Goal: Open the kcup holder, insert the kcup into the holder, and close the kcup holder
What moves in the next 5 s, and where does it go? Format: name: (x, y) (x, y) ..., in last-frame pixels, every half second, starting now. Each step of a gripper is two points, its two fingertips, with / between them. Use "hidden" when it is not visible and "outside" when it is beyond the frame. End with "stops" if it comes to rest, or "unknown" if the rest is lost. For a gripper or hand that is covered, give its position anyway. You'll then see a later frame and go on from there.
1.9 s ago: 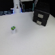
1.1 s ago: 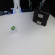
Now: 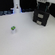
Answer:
black k-cup holder drawer with grey handle: (41, 15) (41, 15) (41, 15) (41, 15) (41, 15) (41, 17) (40, 18) (40, 20) (40, 20) stops
white robot gripper with teal fingertips: (38, 9)/(46, 12) (38, 11)/(45, 14) (37, 15)/(44, 17) (37, 16)/(43, 18) (38, 17)/(43, 18) (37, 19)/(43, 21) (36, 22)/(42, 25) (35, 25)/(42, 28) (34, 26)/(41, 30) (33, 24)/(40, 29) (31, 22)/(38, 27)

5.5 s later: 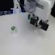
white k-cup with green lid: (13, 30) (13, 30) (13, 30) (13, 30) (13, 30) (13, 30) (13, 30) (13, 30) (14, 30) (14, 30) (14, 27)
white robot gripper with teal fingertips: (29, 19)/(36, 26) (26, 18)/(30, 26) (22, 18)/(24, 26) (18, 20)/(19, 28) (15, 22)/(15, 30) (13, 25)/(12, 33) (13, 26)/(12, 34) (13, 27)/(12, 34) (13, 27)/(12, 34) (13, 28)/(12, 33) (14, 26)/(13, 30)

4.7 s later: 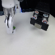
white k-cup with green lid: (14, 30) (15, 26) (18, 18) (24, 13) (28, 11) (32, 10) (34, 9) (35, 10) (36, 11) (38, 12) (40, 13)
white robot gripper with teal fingertips: (13, 29)/(13, 33) (14, 24)/(13, 28) (17, 17)/(17, 20) (22, 11)/(23, 14) (26, 9)/(28, 12) (30, 8)/(33, 11) (32, 8)/(36, 10) (33, 9)/(37, 11) (34, 10)/(38, 12) (36, 11)/(40, 13) (37, 12)/(42, 14)

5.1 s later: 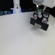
white k-cup with green lid: (40, 13) (40, 14) (41, 14) (41, 14) (40, 16) (40, 17) (40, 18) (40, 18) (40, 18) (40, 18) hidden
white robot gripper with teal fingertips: (38, 12)/(42, 14) (38, 13)/(43, 14) (39, 13)/(43, 15) (38, 13)/(43, 15) (38, 14)/(43, 16) (37, 14)/(44, 16) (37, 13)/(44, 16) (36, 13)/(45, 14) (33, 15)/(42, 17) (32, 20)/(41, 23) (33, 24)/(42, 28)

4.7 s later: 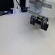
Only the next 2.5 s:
black k-cup holder drawer with grey handle: (40, 20) (40, 20) (40, 20) (40, 19) (41, 18) (41, 17)
white robot gripper with teal fingertips: (32, 22)/(41, 25) (33, 26)/(43, 30) (34, 27)/(43, 29) (36, 27)/(44, 28) (37, 25)/(44, 26) (38, 22)/(45, 22)

